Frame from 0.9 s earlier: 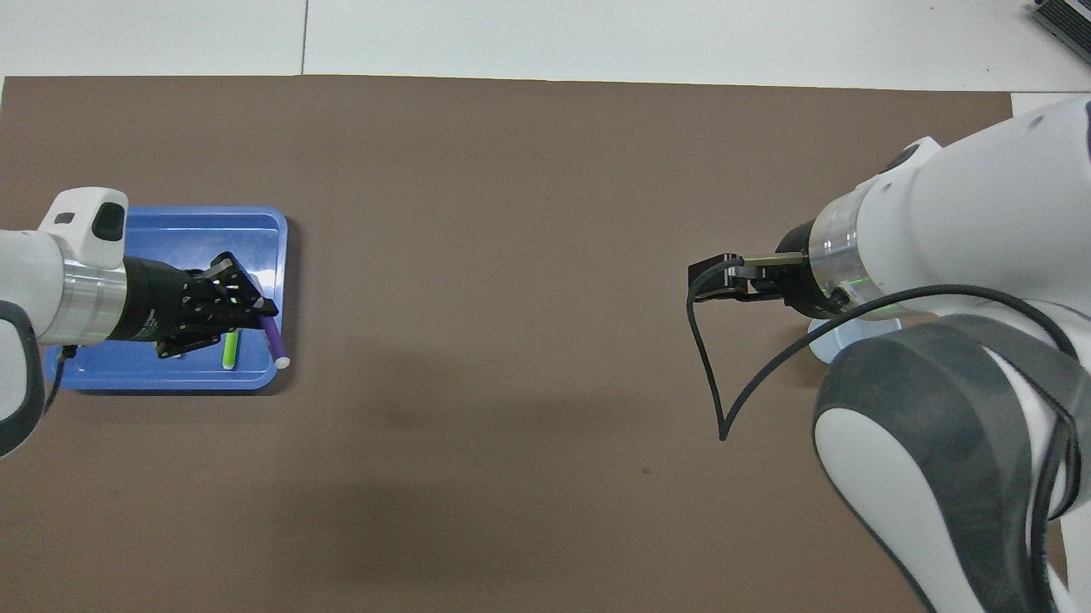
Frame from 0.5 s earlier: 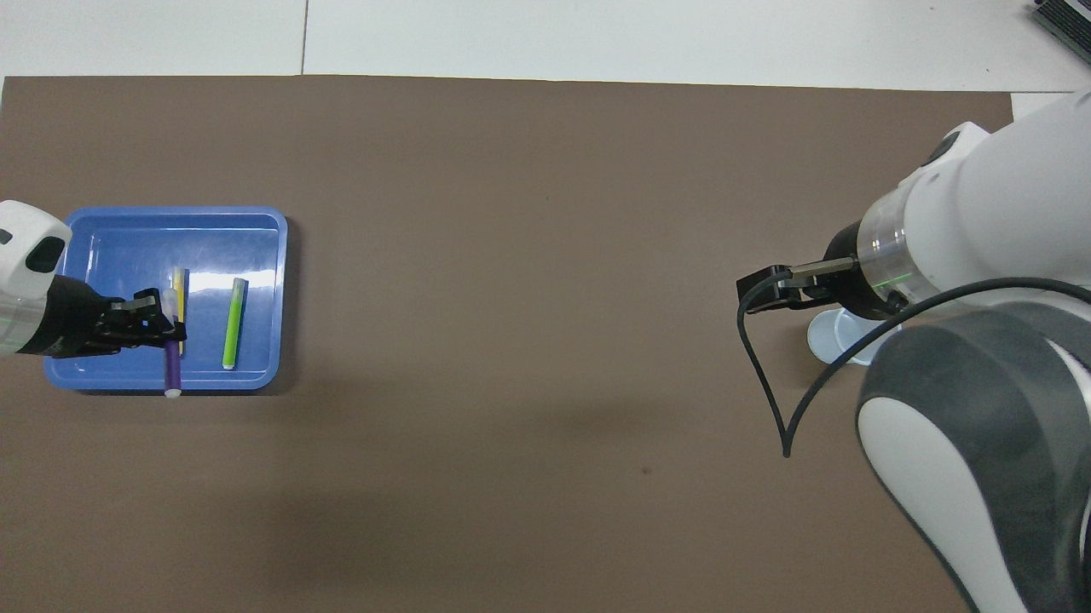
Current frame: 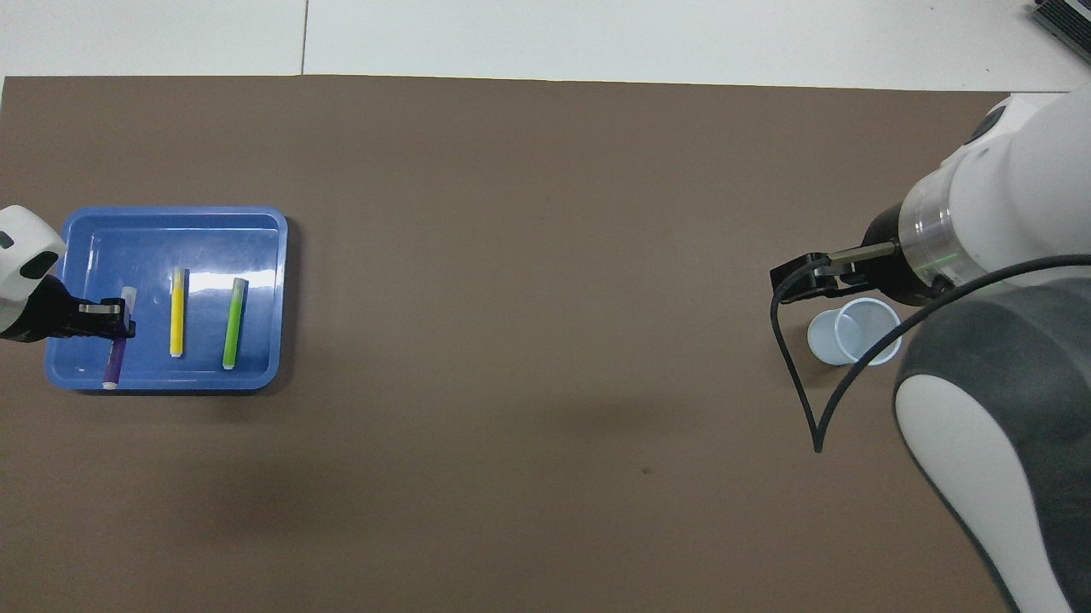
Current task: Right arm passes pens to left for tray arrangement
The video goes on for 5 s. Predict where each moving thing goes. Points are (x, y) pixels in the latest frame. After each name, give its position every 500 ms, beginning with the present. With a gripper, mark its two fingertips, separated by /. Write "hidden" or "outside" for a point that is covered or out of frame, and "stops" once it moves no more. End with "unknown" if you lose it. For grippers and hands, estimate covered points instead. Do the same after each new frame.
robot's left gripper: (124, 327)/(110, 328) (118, 320)/(105, 320) (127, 317)/(115, 316) (135, 315)/(119, 314) (144, 310)/(84, 307) (97, 280)/(29, 277) (110, 241)/(33, 250) (165, 225)/(83, 238) (142, 229)/(52, 242) (100, 242)/outside (51, 275)/outside
robot's right gripper: (876, 284)/(785, 294) (861, 286)/(771, 298) (874, 285)/(784, 295) (880, 284)/(789, 293) (909, 280)/(818, 284) (935, 277)/(843, 278) (937, 277)/(846, 278) (937, 277)/(846, 278) (982, 295)/(890, 288) stops

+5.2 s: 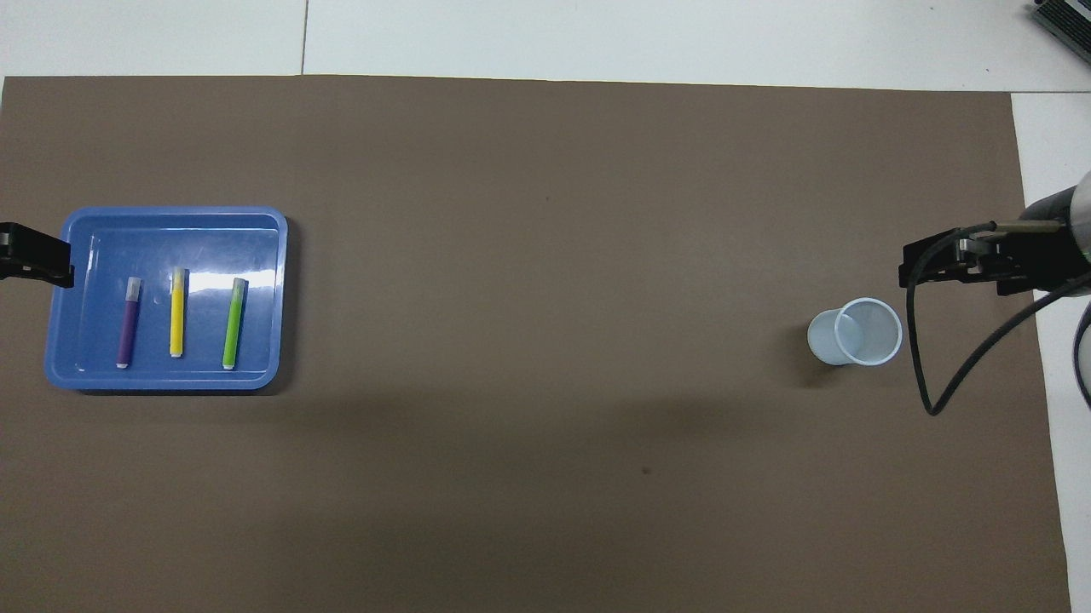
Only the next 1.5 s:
robot's left gripper: (60, 276)/outside (77, 276)/outside (100, 285)/(1, 291) (110, 309)/(14, 314)
robot's right gripper: (996, 287)/(904, 280) (1016, 282)/(924, 271) (1045, 283)/(953, 268) (1043, 283)/(952, 268)

